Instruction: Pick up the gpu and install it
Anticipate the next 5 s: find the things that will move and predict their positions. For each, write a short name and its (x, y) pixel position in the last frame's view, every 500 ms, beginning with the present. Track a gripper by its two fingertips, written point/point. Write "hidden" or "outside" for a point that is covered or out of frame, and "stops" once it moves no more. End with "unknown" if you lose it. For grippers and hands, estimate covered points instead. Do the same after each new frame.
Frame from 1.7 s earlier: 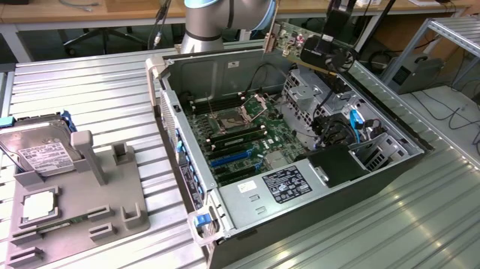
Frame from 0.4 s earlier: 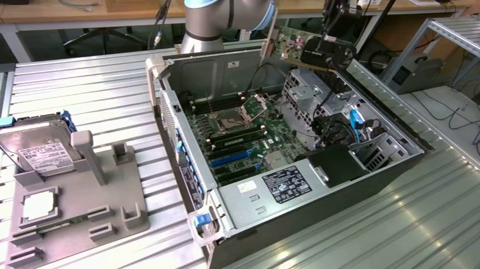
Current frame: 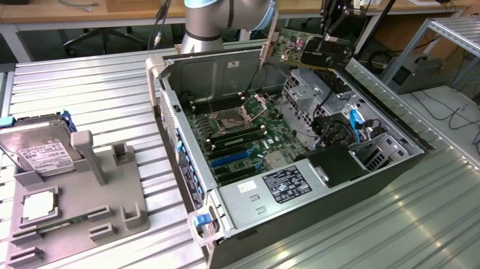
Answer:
graphics card: (309, 49) (308, 50) (308, 50) (308, 51) (308, 51) (308, 51) (302, 53) (293, 55) (283, 57) (274, 59) (270, 60)
robot gripper: (324, 51)/(325, 48) (325, 51)/(324, 48) (325, 51)/(324, 48) (325, 51)/(323, 49) (326, 51)/(323, 49) (325, 51)/(322, 49) (319, 52)/(317, 50) (311, 54)/(307, 52) (301, 56)/(298, 54) (292, 58)/(289, 56) (287, 60)/(284, 58)

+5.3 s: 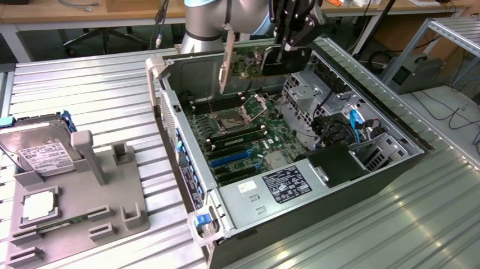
graphics card: (267, 61) (262, 65) (259, 70) (256, 73) (254, 75) (254, 75) (253, 79) (251, 84) (249, 88) (247, 93) (246, 98)
robot gripper: (284, 61)/(282, 59) (279, 65)/(277, 63) (275, 70)/(273, 68) (273, 73)/(270, 71) (271, 75)/(269, 72) (271, 75)/(269, 72) (269, 79)/(266, 77) (266, 85)/(264, 82) (264, 89)/(262, 87) (262, 94)/(259, 92) (259, 98)/(257, 96)

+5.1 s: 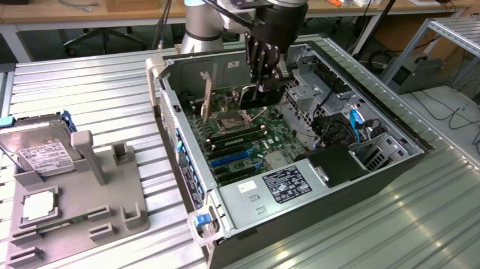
graphics card: (245, 99) (246, 103) (247, 107) (248, 111) (247, 116) (245, 120) (243, 125) (242, 128) (241, 131) (240, 133) (239, 136)
robot gripper: (259, 99)/(257, 97) (260, 104)/(258, 101) (261, 108)/(259, 106) (263, 112)/(260, 110) (261, 118)/(259, 116) (260, 123)/(257, 120) (258, 126)/(255, 124) (256, 129)/(254, 127) (255, 132)/(253, 129) (254, 134)/(251, 132) (252, 137)/(250, 135)

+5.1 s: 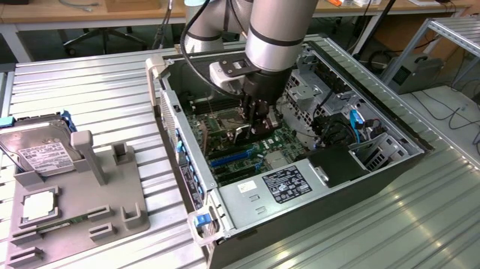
graphics card: (239, 137) (238, 139) (238, 141) (237, 142) (235, 143) (235, 143) (234, 144) (233, 144) (232, 145) stops
robot gripper: (252, 137)/(250, 135) (252, 140)/(249, 137) (251, 142)/(249, 140) (250, 143)/(248, 141) (249, 144)/(247, 142) (248, 145)/(246, 143) (247, 145)/(245, 143) (246, 146)/(244, 143) stops

